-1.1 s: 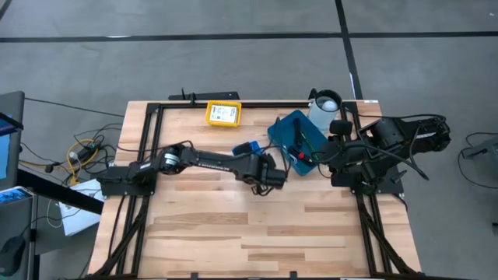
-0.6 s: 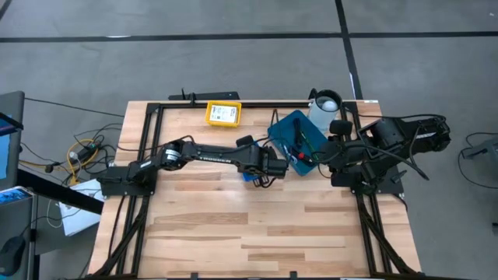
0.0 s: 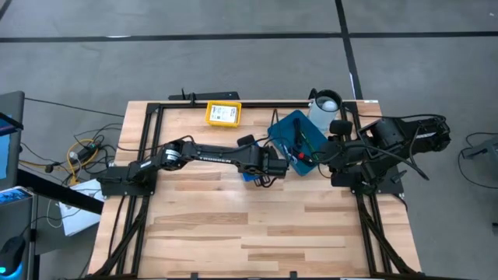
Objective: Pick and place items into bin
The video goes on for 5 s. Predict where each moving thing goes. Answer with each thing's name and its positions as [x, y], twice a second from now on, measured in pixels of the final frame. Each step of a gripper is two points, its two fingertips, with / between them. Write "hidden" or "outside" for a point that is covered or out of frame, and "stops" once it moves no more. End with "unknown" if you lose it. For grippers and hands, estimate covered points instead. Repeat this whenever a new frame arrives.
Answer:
robot's left gripper: [252, 153]/[255, 161] [253, 153]/[256, 161] [253, 152]/[256, 160] [248, 155]/[250, 163] [249, 154]/[253, 166] [240, 162]/[241, 175] [245, 168]/[250, 181] [239, 182]/[241, 200] [223, 175]/[223, 194] [211, 175]/[210, 190] [201, 169]/[199, 182]
robot's right gripper: [323, 162]/[322, 151] [323, 162]/[322, 151] [323, 162]/[322, 151] [323, 162]/[322, 151] [323, 162]/[323, 151] [314, 163]/[314, 153] [313, 181]/[310, 171] [351, 176]/[343, 166] [367, 188]/[357, 180] [344, 197]/[335, 190] [336, 202]/[328, 194]

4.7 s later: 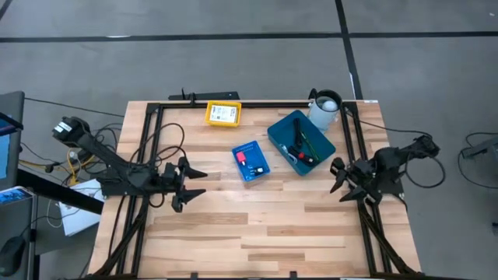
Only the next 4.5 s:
robot's left gripper: [208, 175]/[207, 189] [198, 165]/[196, 178] [189, 161]/[186, 175] [187, 162]/[186, 176] [191, 164]/[191, 178] stops
robot's right gripper: [338, 200]/[330, 193] [335, 202]/[328, 194] [333, 203]/[326, 196] [331, 205]/[324, 197] [324, 200]/[319, 191] stops

